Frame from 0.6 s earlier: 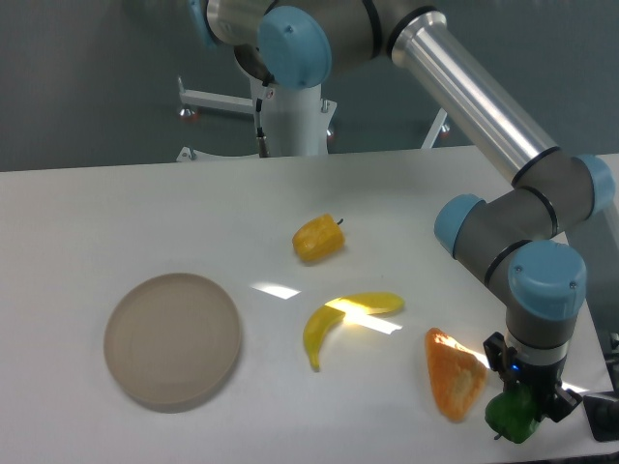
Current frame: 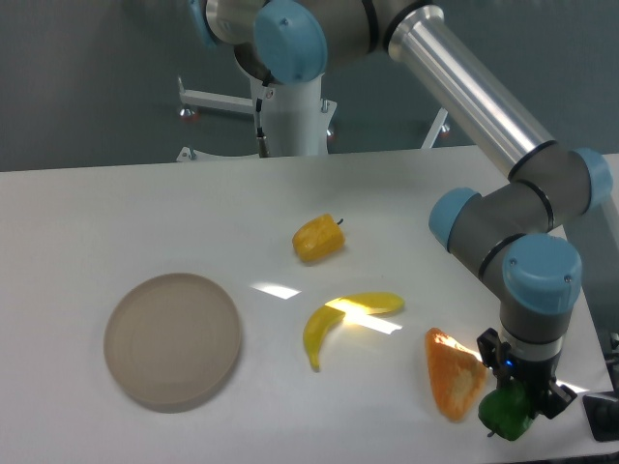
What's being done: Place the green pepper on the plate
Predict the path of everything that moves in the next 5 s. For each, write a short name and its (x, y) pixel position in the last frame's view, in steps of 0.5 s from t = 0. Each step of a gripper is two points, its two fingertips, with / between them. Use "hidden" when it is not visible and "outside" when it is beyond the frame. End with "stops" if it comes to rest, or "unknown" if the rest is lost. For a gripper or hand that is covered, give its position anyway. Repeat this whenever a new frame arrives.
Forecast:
green bell pepper: (510, 408) (422, 388) (335, 369) (242, 359) (201, 342) (181, 339) stops
gripper: (525, 408)/(509, 395) (489, 377)/(474, 363) (366, 364)/(349, 352) (253, 353)/(236, 344) (213, 335)/(199, 326) (193, 337)/(181, 325) (185, 336)/(174, 325) (182, 336)/(172, 324) (189, 342)/(166, 317) (202, 343)/(168, 306) (303, 336)/(261, 303)

